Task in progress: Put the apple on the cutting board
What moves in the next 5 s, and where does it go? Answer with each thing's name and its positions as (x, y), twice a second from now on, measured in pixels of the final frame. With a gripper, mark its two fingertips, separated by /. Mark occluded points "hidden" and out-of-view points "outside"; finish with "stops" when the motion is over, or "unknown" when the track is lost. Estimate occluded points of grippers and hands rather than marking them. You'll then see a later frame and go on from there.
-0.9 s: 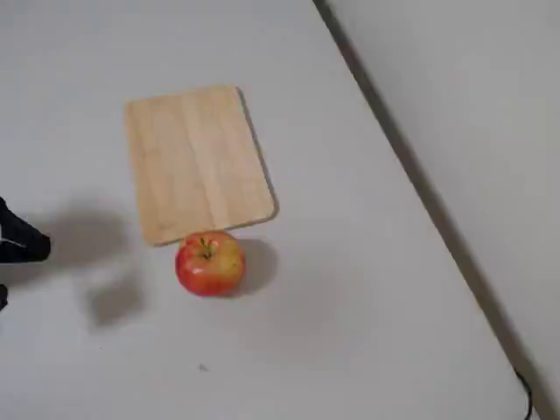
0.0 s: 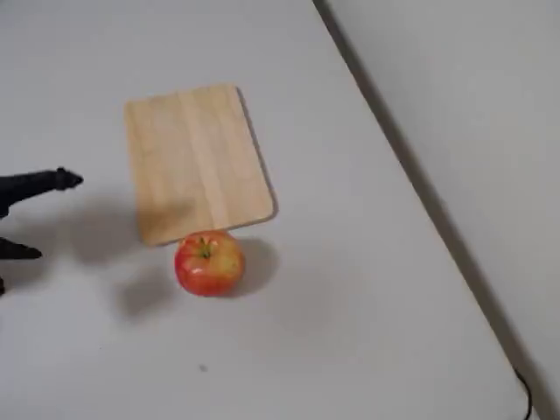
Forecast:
red and yellow apple: (210, 263) (210, 263) (210, 263) (210, 263) (210, 257) (212, 242) (193, 171) (187, 139) stops
black robot gripper: (82, 180)/(41, 254) (185, 189)/(92, 249) (262, 215)/(156, 275) (258, 235)/(169, 280) (257, 240)/(176, 276) (258, 224)/(173, 261) (226, 148)/(166, 193) (222, 103)/(165, 169) (217, 67)/(157, 158) (182, 73)/(131, 164) (124, 157)/(94, 213)

